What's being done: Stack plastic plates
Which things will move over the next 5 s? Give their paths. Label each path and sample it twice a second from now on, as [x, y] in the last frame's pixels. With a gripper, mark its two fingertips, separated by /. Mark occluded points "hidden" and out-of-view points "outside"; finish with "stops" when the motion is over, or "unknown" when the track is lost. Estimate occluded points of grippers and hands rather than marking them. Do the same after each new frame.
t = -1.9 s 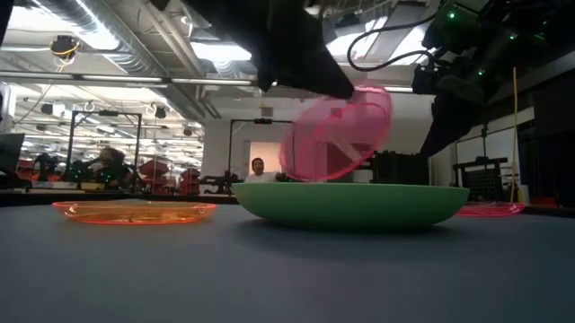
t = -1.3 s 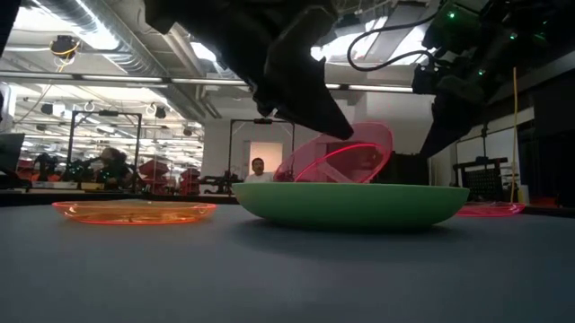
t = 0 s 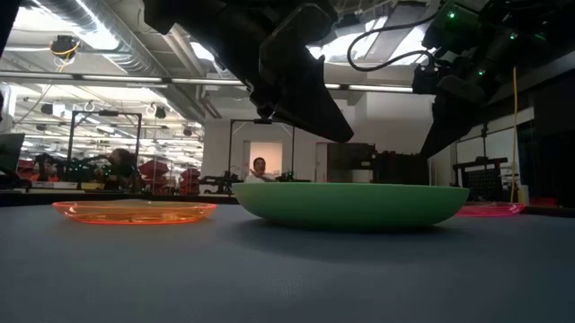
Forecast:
translucent pink plate: [485, 209] [485, 209] [485, 209] [485, 209] [485, 209] [485, 209] [486, 209] [487, 210] [486, 210] [483, 210] [462, 210]
robot's left gripper: [345, 139]/[349, 137] [347, 121]/[350, 120] [329, 78]/[330, 76] [307, 65]/[309, 63] [307, 66]/[308, 64] [307, 67]/[308, 64] [307, 67]/[308, 65] [307, 67]/[308, 65] [307, 67]/[308, 65] [278, 40]/[279, 37] [215, 37]/[215, 35]
robot's right gripper: [419, 160]/[419, 161] [420, 161]/[420, 162] [416, 160]/[421, 161] [429, 170]/[438, 171] [446, 183]/[456, 184] [447, 201]/[456, 203] [450, 206]/[458, 206] [456, 219]/[465, 218] [457, 218]/[461, 218] [450, 216]/[451, 216] [436, 211]/[436, 211]

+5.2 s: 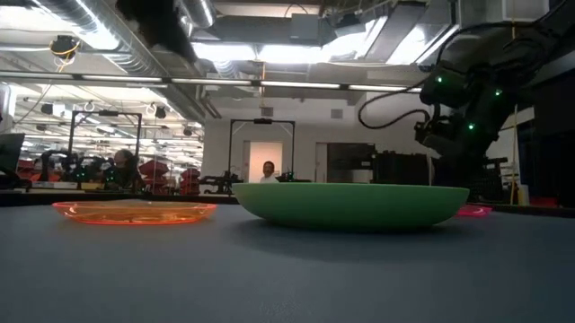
translucent pink plate: [453, 210] [405, 179] [368, 145] [352, 135] [344, 154] [348, 168] hidden hidden hidden hidden hidden
robot's left gripper: [197, 60]/[196, 58] [162, 134]/[163, 133] [172, 136]/[172, 135] [173, 135]/[174, 134] [174, 134]/[175, 133] [174, 134]/[175, 133] [174, 135]/[175, 133] [174, 135]/[175, 133] [177, 138]/[179, 136] [181, 146]/[184, 144] [159, 162]/[165, 160]
robot's right gripper: [425, 206]/[425, 206] [388, 165]/[388, 165] [374, 122]/[374, 122] [381, 98]/[381, 98] [379, 154]/[379, 154] [382, 168]/[382, 168] [389, 169]/[379, 168] stops

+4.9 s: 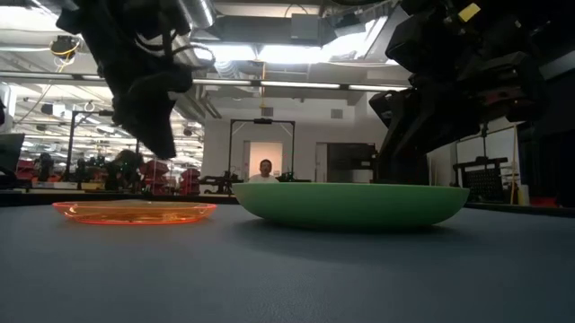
translucent orange plate: [134, 212] [134, 212] [134, 212] [134, 212] [134, 212] [133, 211] [148, 210] [155, 182] [218, 90] [277, 57] [326, 75]
large green plate: [350, 205] [350, 205] [351, 205] [351, 205] [352, 205] [352, 205] [352, 205] [367, 206] stops
robot's left gripper: [168, 157]/[175, 155] [138, 170]/[141, 168] [111, 202]/[117, 198] [115, 209]/[122, 204] [112, 212]/[118, 208] [118, 210]/[119, 209] [133, 204]/[133, 204] [153, 175]/[153, 175] [190, 120]/[190, 120] [242, 85]/[242, 85] [277, 104]/[277, 104]
robot's right gripper: [389, 169]/[378, 167] [389, 169]/[378, 167] [389, 169]/[378, 168] [389, 169]/[378, 168] [389, 169]/[378, 168] [389, 165]/[378, 165] [414, 132]/[403, 133] [449, 101]/[436, 104] [461, 115]/[450, 117] stops

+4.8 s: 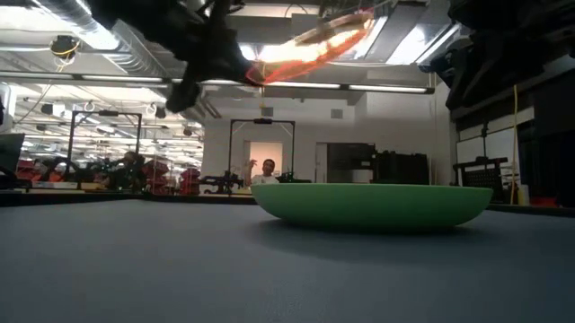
translucent orange plate: [310, 49] [350, 114] [367, 145] [373, 155] [367, 167] [365, 180] [364, 186] hidden hidden hidden hidden
robot's left gripper: [262, 84]/[262, 84] [294, 136]/[294, 136] [306, 159]/[306, 159] [311, 170]/[311, 170] [302, 181]/[302, 181] [301, 181]/[303, 179] [299, 183]/[305, 177] [300, 181]/[306, 175] [301, 174]/[307, 168] [293, 168]/[299, 162] [296, 129]/[300, 122]
robot's right gripper: [459, 113]/[448, 115] [459, 114]/[448, 115] [459, 114]/[448, 115] [459, 114]/[448, 115] [459, 114]/[448, 115] [459, 114]/[448, 115] [460, 114]/[448, 116] [460, 114]/[449, 116] [461, 116]/[450, 117] [464, 119]/[453, 120] [482, 131]/[470, 133]

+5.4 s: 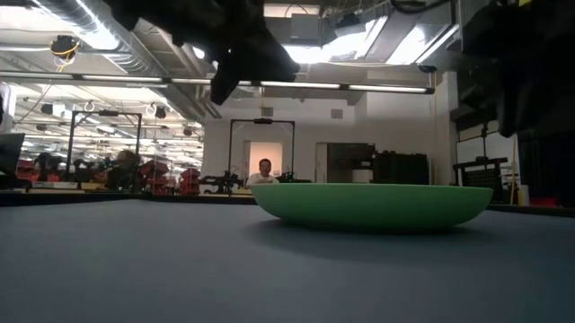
translucent orange plate: hidden hidden hidden hidden hidden hidden [573, 220] [572, 209] [570, 199] [515, 171] [448, 138]
robot's right gripper: [515, 138]/[502, 143] outside/[559, 183] outside outside outside outside outside outside [573, 216]/[573, 216] [529, 164]/[529, 164] [456, 121]/[456, 121]

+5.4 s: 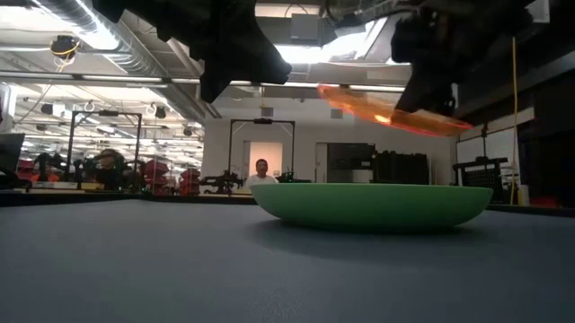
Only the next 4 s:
translucent orange plate: [394, 112] [383, 143] [373, 174] [368, 179] [368, 182] [370, 186] hidden hidden hidden
robot's left gripper: [287, 79]/[290, 72] [287, 79]/[290, 72] [287, 79]/[290, 72] [287, 79]/[290, 72] [287, 79]/[290, 72] [287, 79]/[290, 72] [287, 79]/[290, 72] [291, 74]/[293, 67] [291, 41]/[293, 34]
robot's right gripper: [397, 118]/[397, 118] [378, 155]/[378, 155] [381, 181]/[381, 181] [377, 179]/[377, 179] [376, 178]/[377, 180] [377, 177]/[379, 181] [391, 186]/[394, 189] [386, 183]/[388, 187] [358, 141]/[359, 146]

